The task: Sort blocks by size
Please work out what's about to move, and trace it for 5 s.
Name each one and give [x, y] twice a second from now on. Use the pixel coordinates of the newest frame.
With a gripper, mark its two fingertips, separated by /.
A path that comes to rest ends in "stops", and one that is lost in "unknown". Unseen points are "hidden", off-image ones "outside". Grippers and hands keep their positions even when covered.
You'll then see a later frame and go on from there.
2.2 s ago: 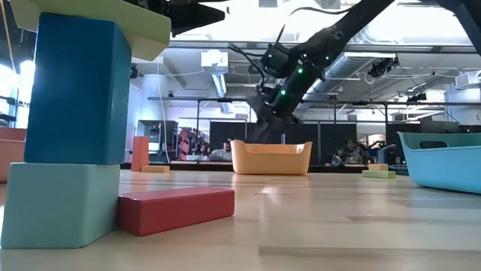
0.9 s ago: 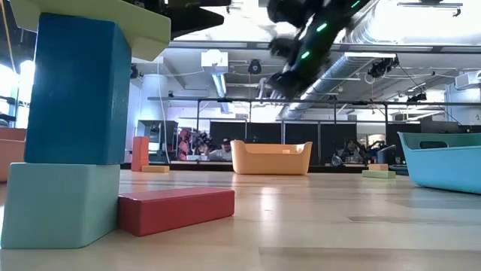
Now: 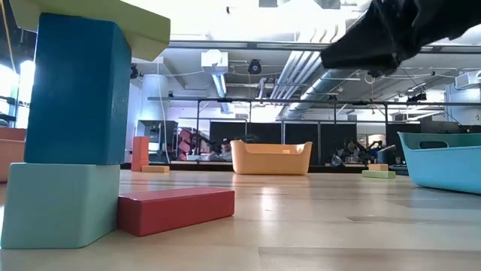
robot's left gripper: outside outside outside outside outside outside outside outside [79, 144]/[68, 147] [75, 66]/[74, 66] outside
robot's right gripper: [320, 56]/[321, 64] [298, 43]/[293, 53] [297, 43]/[292, 54] [296, 42]/[292, 55] [295, 49]/[292, 61] [295, 49]/[292, 61] [296, 54]/[293, 65] [296, 54]/[293, 65] [294, 55]/[292, 66] [285, 62]/[286, 74] [288, 59]/[287, 71]

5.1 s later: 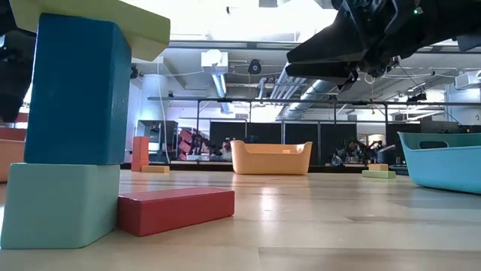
robot's left gripper: [2, 119]/[5, 120] [1, 134]/[2, 133] outside [97, 90]/[102, 79] [196, 21]/[199, 1] [201, 64]/[213, 57] [197, 58]/[207, 51] [195, 54]/[205, 45] [191, 47]/[199, 37] [189, 44]/[197, 33] [188, 43]/[196, 32]
robot's right gripper: [287, 60]/[286, 72] [288, 61]/[287, 73] [288, 63]/[287, 74] [301, 64]/[292, 73] [284, 35]/[281, 45] [294, 58]/[296, 62] [346, 117]/[355, 109] [368, 143]/[379, 136] [368, 146]/[378, 144] [371, 161]/[380, 157] [370, 169]/[379, 165]

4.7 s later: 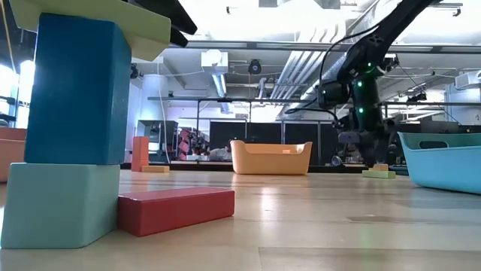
small orange block: [378, 167] [377, 167] [365, 168] [360, 168] [360, 168] [362, 168] [359, 169] [348, 171] [345, 171] [345, 171] [337, 154]
flat green block: [379, 174] [375, 175] [362, 175] [356, 176] [356, 176] [356, 176] [366, 178] [371, 180] stops
robot's right gripper: [370, 166]/[380, 161] [368, 170]/[377, 167] [361, 163]/[366, 161] [346, 153]/[352, 153] [354, 165]/[358, 164] [356, 169]/[360, 168] [375, 187]/[376, 186] [364, 165]/[366, 165] [345, 179]/[357, 180] [338, 178]/[351, 177] [335, 172]/[341, 172]

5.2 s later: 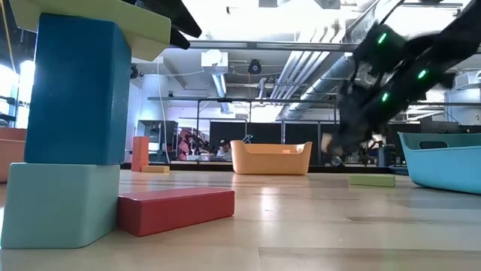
small orange block: [331, 143] [369, 62] [461, 117] [460, 150] hidden hidden hidden hidden hidden hidden hidden
robot's left gripper: [191, 46]/[200, 35] [194, 41]/[205, 29] [194, 40]/[205, 29] [197, 44]/[209, 34] [205, 45]/[216, 36] [295, 29]/[306, 6] outside outside outside outside outside
robot's right gripper: [327, 146]/[332, 147] [366, 63]/[367, 69] [467, 128]/[468, 131] [464, 162]/[469, 161] [453, 155]/[459, 153] [399, 93]/[398, 99] outside/[352, 26] outside outside outside outside/[282, 2]

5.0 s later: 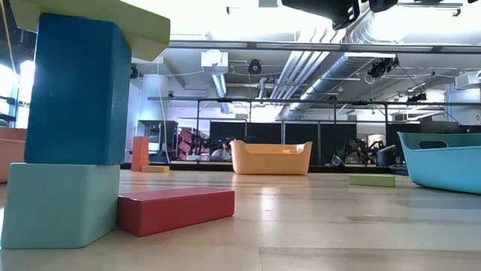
robot's left gripper: outside outside outside outside outside outside outside outside [143, 14]/outside [132, 40]/outside [123, 52]/outside
robot's right gripper: outside/[282, 2] outside/[276, 6] outside/[279, 18] [291, 8]/[281, 28] [291, 7]/[281, 28] [291, 7]/[281, 28] [293, 14]/[282, 33] [293, 14]/[282, 33] [293, 16]/[283, 35] stops

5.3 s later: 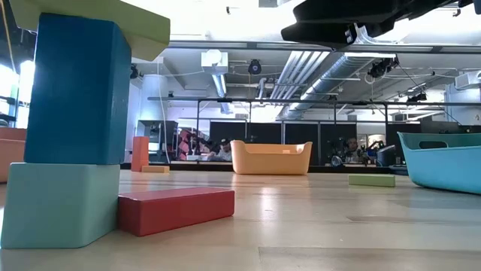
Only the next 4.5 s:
robot's left gripper: [123, 52]/outside [122, 52]/outside [114, 74]/[68, 1] [92, 78]/outside [89, 63]/outside [93, 68]/outside [88, 37]/outside [94, 11]/outside [102, 38]/outside [90, 50]/outside

